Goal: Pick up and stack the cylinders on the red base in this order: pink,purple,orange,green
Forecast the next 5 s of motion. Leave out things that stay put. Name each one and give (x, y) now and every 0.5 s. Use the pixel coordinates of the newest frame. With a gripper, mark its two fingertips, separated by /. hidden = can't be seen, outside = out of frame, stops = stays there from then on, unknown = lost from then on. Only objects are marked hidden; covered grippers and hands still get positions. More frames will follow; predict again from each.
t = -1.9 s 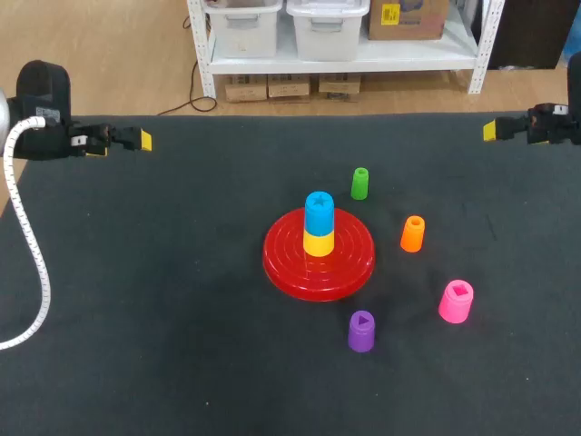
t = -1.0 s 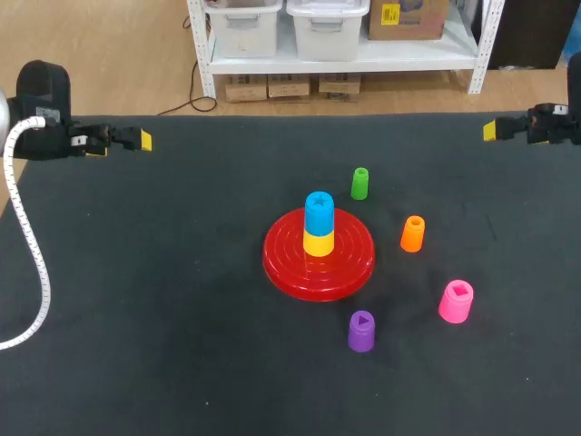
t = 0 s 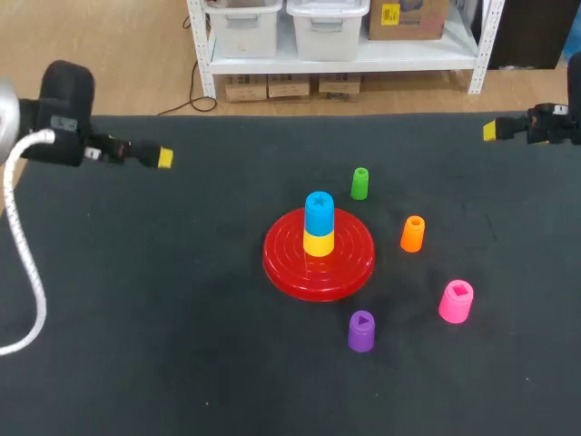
robot's left gripper: (131, 161)/(169, 169) (138, 183)/(159, 218) (127, 182)/(127, 225) (116, 184)/(123, 223) stops
robot's right gripper: (484, 145)/(524, 148) (484, 145)/(524, 148) (484, 145)/(524, 148) (484, 145)/(524, 148) (484, 145)/(524, 148) (484, 145)/(524, 148) (436, 185)/(473, 173) (447, 279)/(474, 246) (456, 305)/(477, 262) (455, 316)/(481, 274) (452, 319)/(479, 278)

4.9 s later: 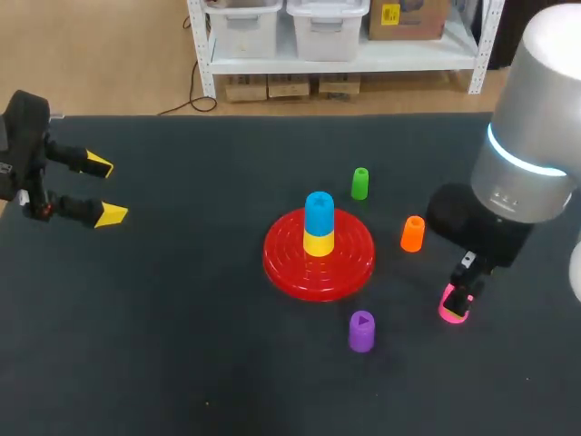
pink cylinder: (456, 302) (456, 302) (455, 303) (454, 304) (434, 243) (391, 186) (323, 171) (321, 175) (323, 185) (320, 191) (320, 194)
robot's right gripper: (453, 319)/(480, 278) (447, 316)/(475, 276) (457, 307)/(469, 289) (450, 311)/(463, 292) (446, 270)/(459, 255) (395, 176)/(406, 161) (319, 174)/(326, 159) (320, 174)/(327, 159) (325, 190)/(331, 175) (320, 193)/(326, 178) (318, 197)/(323, 181)

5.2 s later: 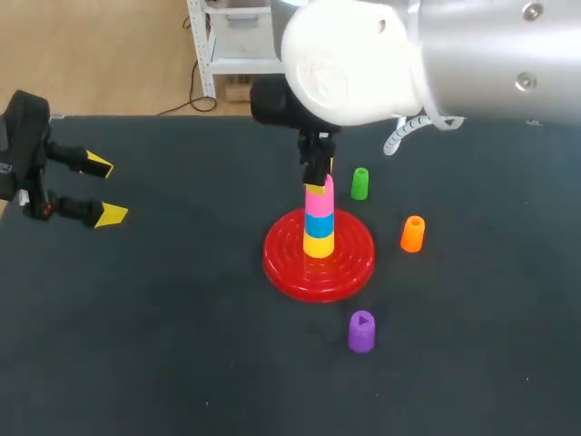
purple cylinder: (361, 332) (361, 332) (361, 332) (361, 332) (361, 332) (361, 332) (361, 332) (360, 318) (355, 264) (339, 182) (322, 166)
robot's right gripper: (318, 199)/(323, 184) (312, 181)/(326, 150) (354, 260)/(357, 212) (372, 324)/(370, 270) (364, 326)/(363, 273) (365, 346)/(361, 293) (359, 353)/(357, 303) (362, 338)/(361, 317) (355, 266)/(357, 248) (343, 174)/(345, 156) (318, 165)/(320, 149)

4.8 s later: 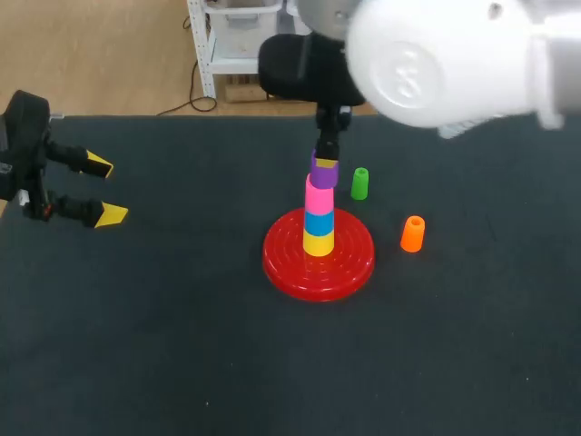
purple cylinder: (324, 168) (320, 164) (317, 162) (315, 160) (316, 162) (319, 167) stops
orange cylinder: (412, 233) (412, 233) (412, 233) (412, 233) (412, 233) (412, 233) (412, 233) (412, 233) (412, 233) (412, 233) (395, 184)
robot's right gripper: (326, 171)/(327, 154) (318, 166)/(320, 151) (319, 170)/(321, 155) (318, 170)/(321, 156) (339, 145)/(352, 108) (415, 224)/(439, 185) (414, 255)/(439, 219) (411, 249)/(437, 216) (406, 244)/(428, 218) (412, 239)/(422, 228) (408, 206)/(416, 195)

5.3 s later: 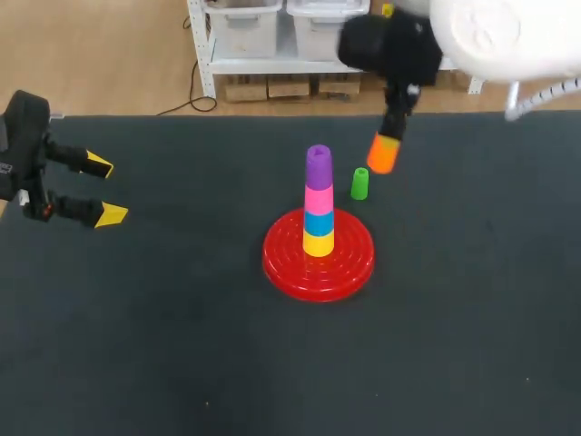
orange cylinder: (384, 153) (331, 132) (309, 129) (315, 132) (314, 134) (317, 136) (318, 138) stops
robot's right gripper: (388, 155)/(393, 143) (328, 115)/(331, 102) (311, 129)/(314, 116) (315, 134)/(318, 122) (316, 134)/(319, 121) (320, 136)/(323, 123) (323, 139)/(326, 126) (324, 136)/(326, 123) (321, 141)/(324, 127) (323, 141)/(325, 128) (322, 149)/(325, 136)

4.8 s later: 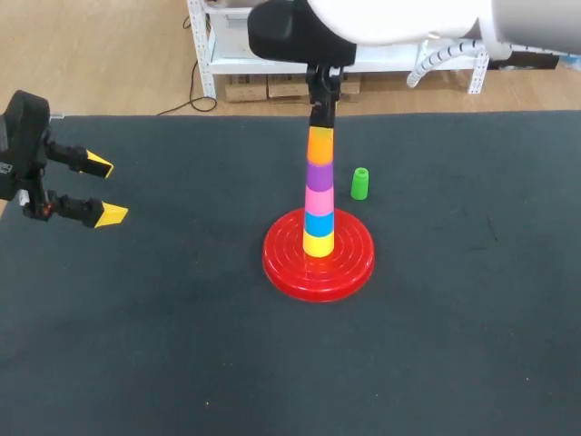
green cylinder: (360, 183) (360, 183) (360, 183) (360, 183) (360, 183) (360, 183) (360, 183) (360, 183) (361, 182) (365, 155) (353, 58)
robot's right gripper: (323, 143)/(326, 130) (318, 144)/(321, 131) (354, 119)/(378, 84) (361, 167)/(391, 137) (356, 182)/(384, 153) (353, 182)/(381, 153) (356, 191)/(387, 166) (350, 197)/(383, 173) (357, 187)/(369, 179) (360, 160)/(370, 153) (347, 62)/(355, 53)

